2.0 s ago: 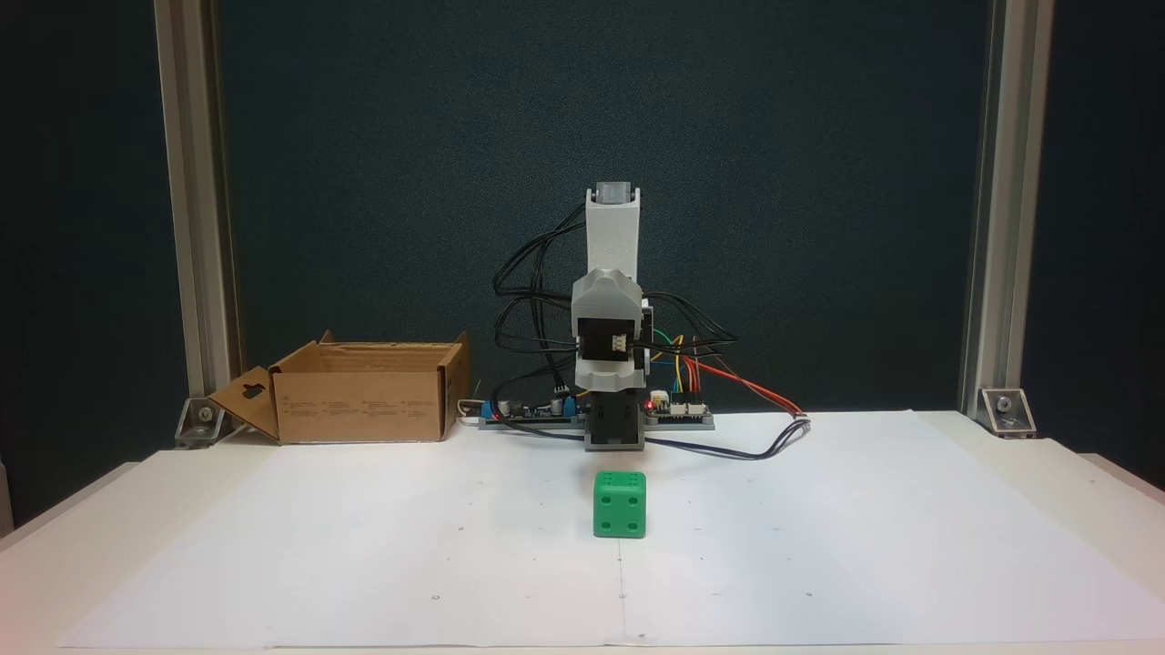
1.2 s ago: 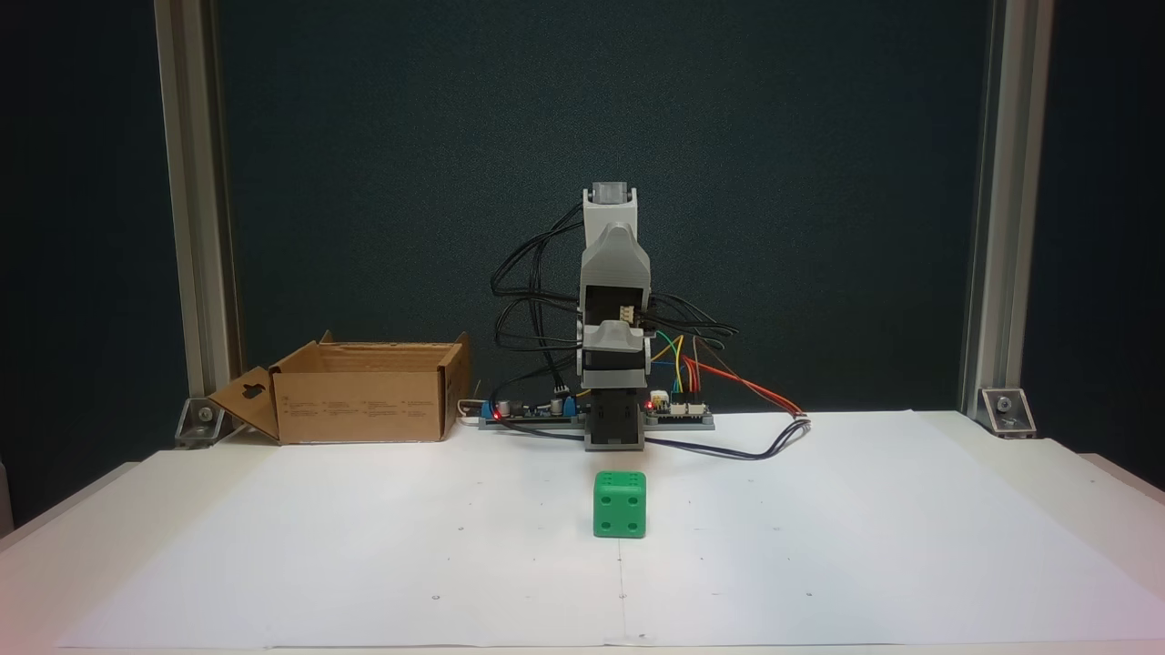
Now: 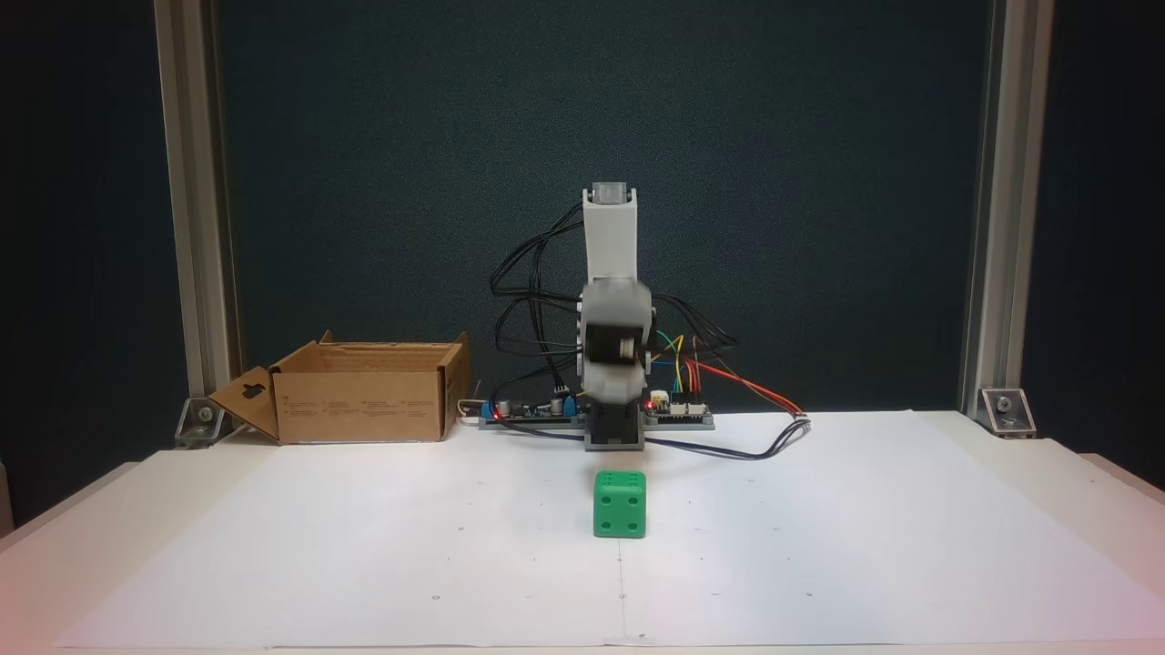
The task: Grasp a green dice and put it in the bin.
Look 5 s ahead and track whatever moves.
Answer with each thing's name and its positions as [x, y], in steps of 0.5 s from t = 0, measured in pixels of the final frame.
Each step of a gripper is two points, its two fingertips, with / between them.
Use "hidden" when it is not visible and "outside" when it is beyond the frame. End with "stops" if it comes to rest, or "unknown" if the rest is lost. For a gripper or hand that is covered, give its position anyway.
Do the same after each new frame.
gripper: [629, 268]/[627, 346] [635, 300]/[630, 374] [656, 319]/[644, 362] [649, 295]/[638, 322] [631, 322]/[629, 332] [630, 363]/[631, 361] [623, 387]/[629, 377] [630, 446]/[634, 424] [639, 475]/[640, 451] [643, 492]/[643, 464] [627, 519]/[632, 489]

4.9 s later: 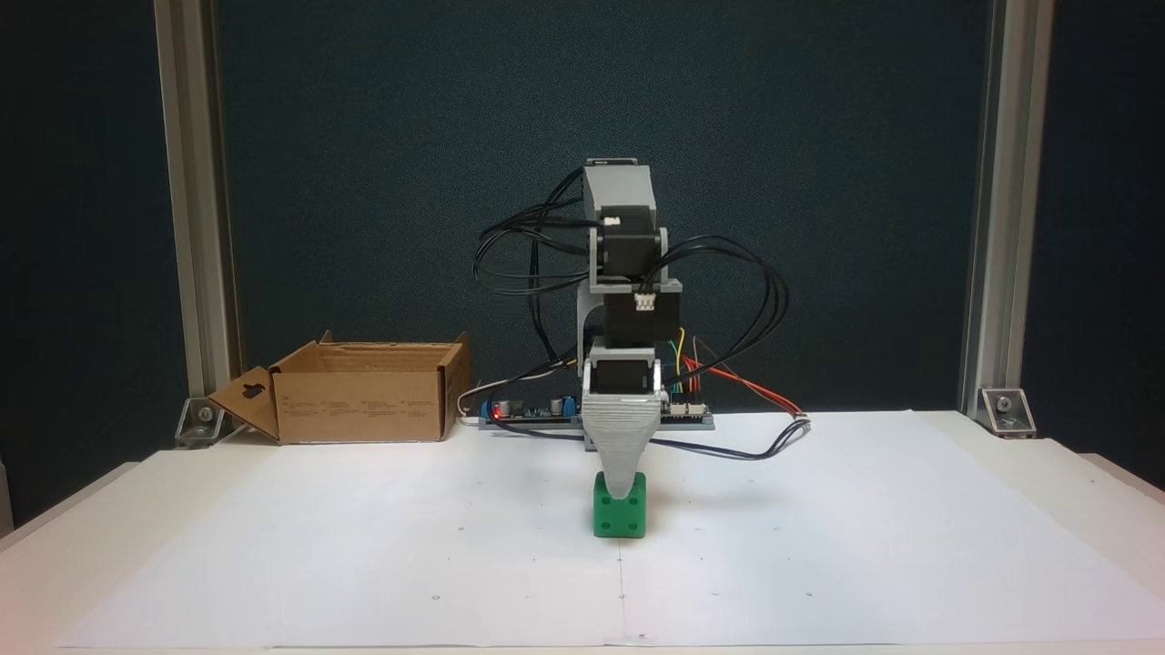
green dice: [619, 504] [619, 504] [619, 504] [619, 504] [619, 504] [620, 501] [603, 373] [557, 309] [390, 293] [385, 319] hidden
gripper: [631, 515]/[635, 485] [622, 539]/[629, 507] [623, 549]/[629, 515] [623, 561]/[630, 526] [620, 561]/[627, 529] [625, 552]/[629, 534] [606, 419]/[613, 413] [543, 350]/[561, 350] [346, 307]/[378, 316] [357, 326]/[385, 331] [332, 341]/[386, 348]

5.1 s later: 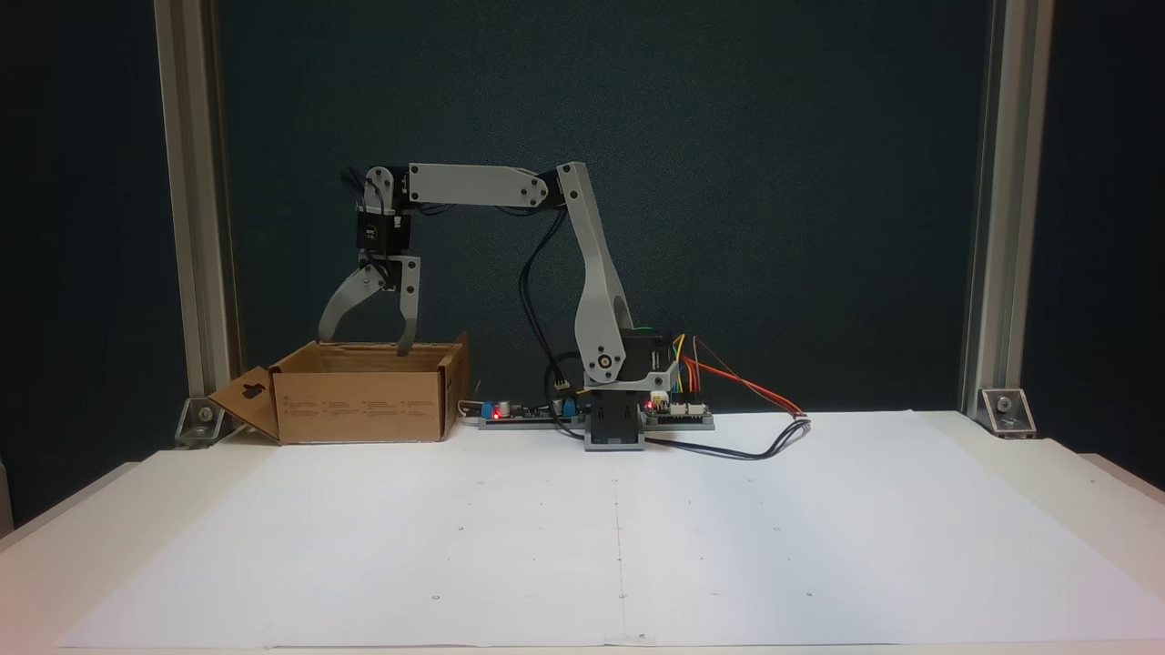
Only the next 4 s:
gripper: [326, 339]/[382, 346] [276, 203]/[335, 255] [651, 188]/[648, 265] [617, 309]/[620, 376] [617, 311]/[620, 387] [610, 324]/[614, 399] [602, 314]/[606, 390] stops

